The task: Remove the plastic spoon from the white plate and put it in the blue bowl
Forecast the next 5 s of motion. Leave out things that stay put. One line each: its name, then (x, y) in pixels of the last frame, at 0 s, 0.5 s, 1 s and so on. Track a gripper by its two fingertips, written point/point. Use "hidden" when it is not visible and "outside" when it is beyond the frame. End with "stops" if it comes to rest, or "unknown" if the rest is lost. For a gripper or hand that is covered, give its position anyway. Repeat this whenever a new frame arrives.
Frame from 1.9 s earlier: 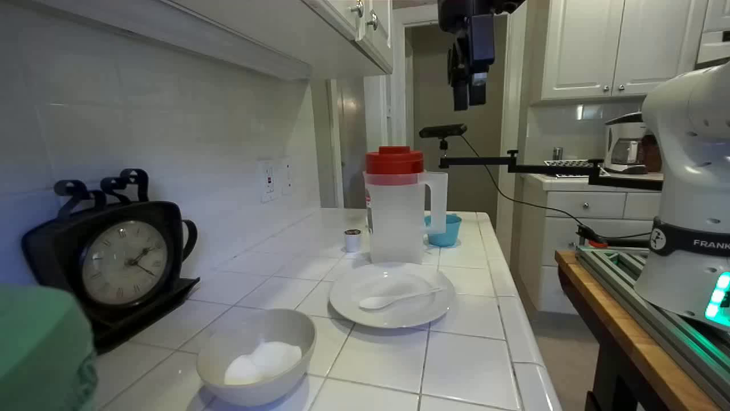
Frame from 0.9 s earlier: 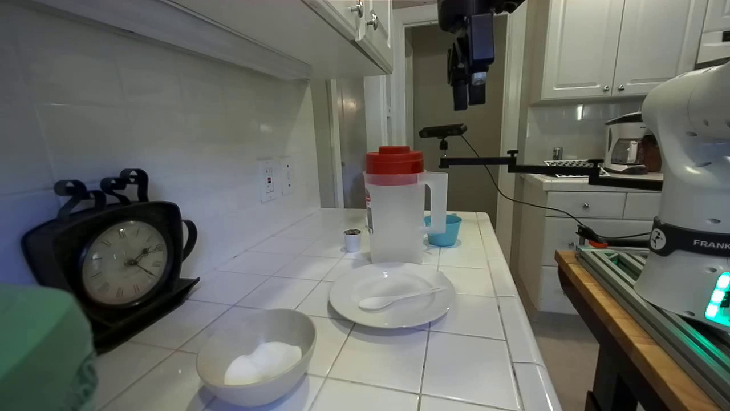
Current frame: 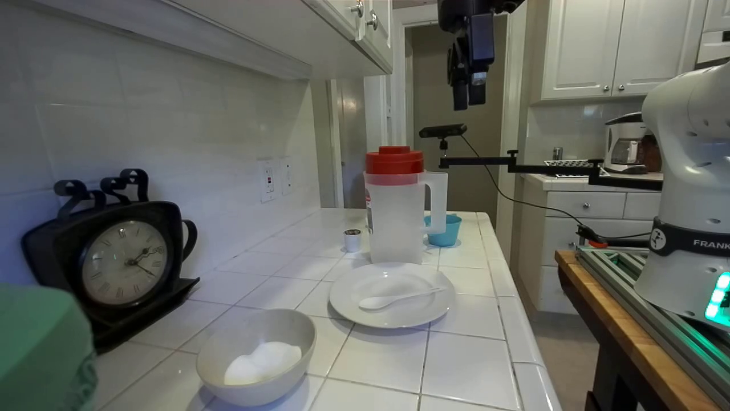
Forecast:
gripper: (459, 110)/(475, 106) (451, 123)/(465, 122) (435, 175)/(447, 185) (426, 213)/(439, 229) (416, 244)/(431, 266) (413, 256)/(430, 279) (413, 256)/(430, 279) (409, 265)/(424, 289) (402, 278)/(413, 300) (397, 287)/(405, 303) (398, 296)/(400, 300)

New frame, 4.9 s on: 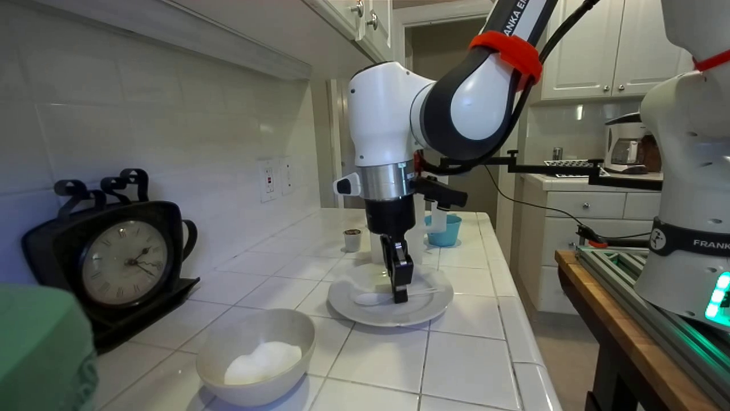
white plastic spoon: (395, 296) (396, 292) (427, 263) (459, 235) (498, 213) (506, 205) (502, 203) (496, 208) (485, 209) (470, 206) (461, 206)
gripper: (398, 296)/(400, 300) (398, 293)/(399, 297) (420, 265)/(422, 268) (461, 237)/(465, 238) (499, 215)/(504, 216) (507, 206)/(511, 206) (502, 204)/(506, 205) (494, 210)/(497, 211) (484, 211)/(487, 212) (472, 206)/(474, 206) (458, 205)/(460, 206)

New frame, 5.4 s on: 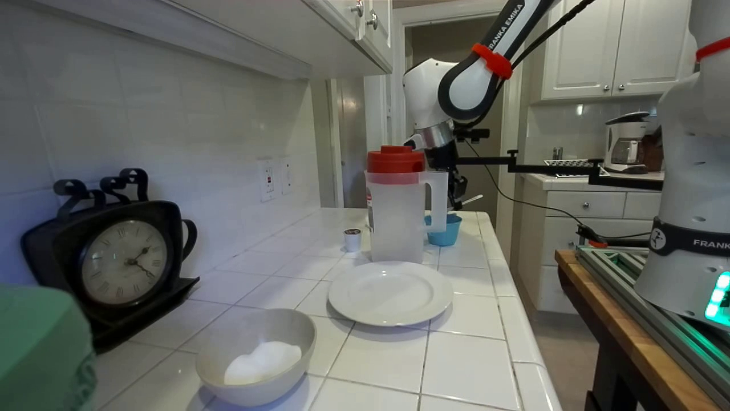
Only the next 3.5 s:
gripper: (456, 208)/(458, 209) (459, 210)/(462, 211) (458, 211)/(460, 213) (453, 210)/(460, 214) (443, 202)/(461, 211) (452, 192)/(471, 201) (474, 185)/(489, 194) (482, 181)/(494, 190)

